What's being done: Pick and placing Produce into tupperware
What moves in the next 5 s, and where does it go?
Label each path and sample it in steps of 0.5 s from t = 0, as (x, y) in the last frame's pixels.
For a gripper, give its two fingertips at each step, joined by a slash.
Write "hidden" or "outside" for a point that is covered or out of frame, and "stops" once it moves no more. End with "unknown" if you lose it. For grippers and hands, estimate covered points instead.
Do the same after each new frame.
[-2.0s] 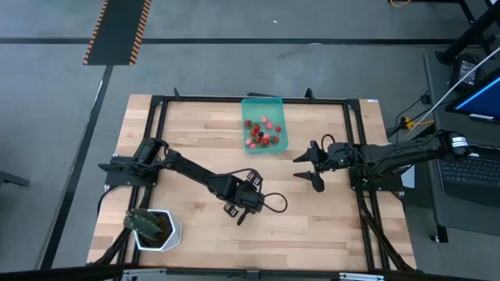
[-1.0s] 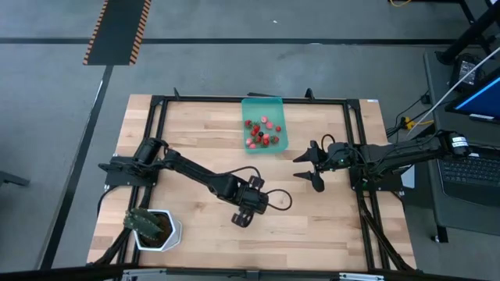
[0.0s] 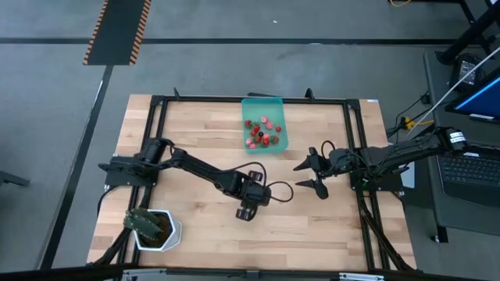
robot's left gripper: (258, 196)/(256, 202) (245, 190)/(244, 196) (244, 201)/(244, 205) (237, 191)/(237, 191) (237, 185)/(238, 186) (236, 180)/(237, 183) (236, 174)/(238, 183) (242, 178)/(244, 187) stops

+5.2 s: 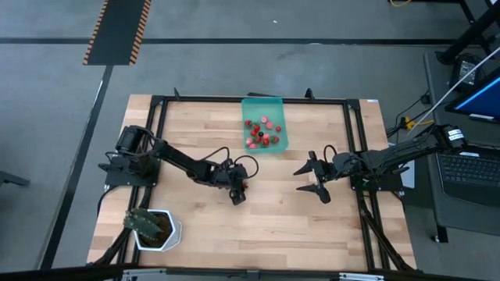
red strawberry: (243, 185) hidden hidden hidden hidden hidden (236, 172) (243, 159) (251, 146) (259, 133) (259, 130)
robot's left gripper: (244, 178)/(247, 187) (243, 181)/(245, 186) (243, 185)/(244, 190) (244, 183)/(245, 188) (239, 178)/(240, 182) (235, 171)/(236, 177) (240, 175)/(240, 179) (240, 166)/(240, 171) (254, 145)/(255, 150) (260, 130)/(261, 134) (264, 126)/(265, 130)

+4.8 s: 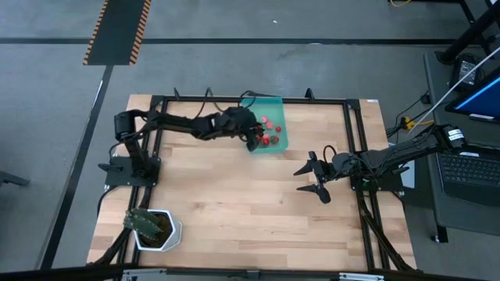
robot's left gripper: (262, 126)/(263, 130) (266, 125)/(268, 128) (268, 129)/(269, 133) (264, 130)/(265, 133) (266, 128)/(269, 135) (271, 127)/(274, 135) (274, 140)/(272, 150) (254, 155)/(250, 167) (220, 164)/(214, 176) (210, 172)/(204, 184) (203, 174)/(196, 186)
robot's right gripper: (297, 189)/(294, 176) (297, 189)/(294, 176) (297, 189)/(294, 176) (297, 189)/(294, 176) (297, 189)/(294, 176) (297, 189)/(294, 176) (297, 189)/(294, 176) (297, 190)/(294, 178) (297, 191)/(293, 177) (324, 184)/(316, 169) (333, 186)/(324, 170)

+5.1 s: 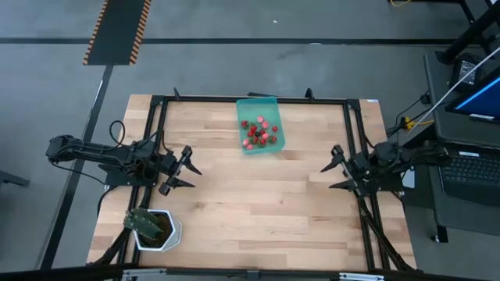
robot's left gripper: (202, 175)/(196, 186) (202, 177)/(195, 188) (205, 169)/(200, 180) (206, 156)/(204, 167) (206, 151)/(204, 162) stops
robot's right gripper: (330, 187)/(322, 172) (323, 191)/(316, 176) (317, 181)/(313, 166) (312, 171)/(311, 156) stops

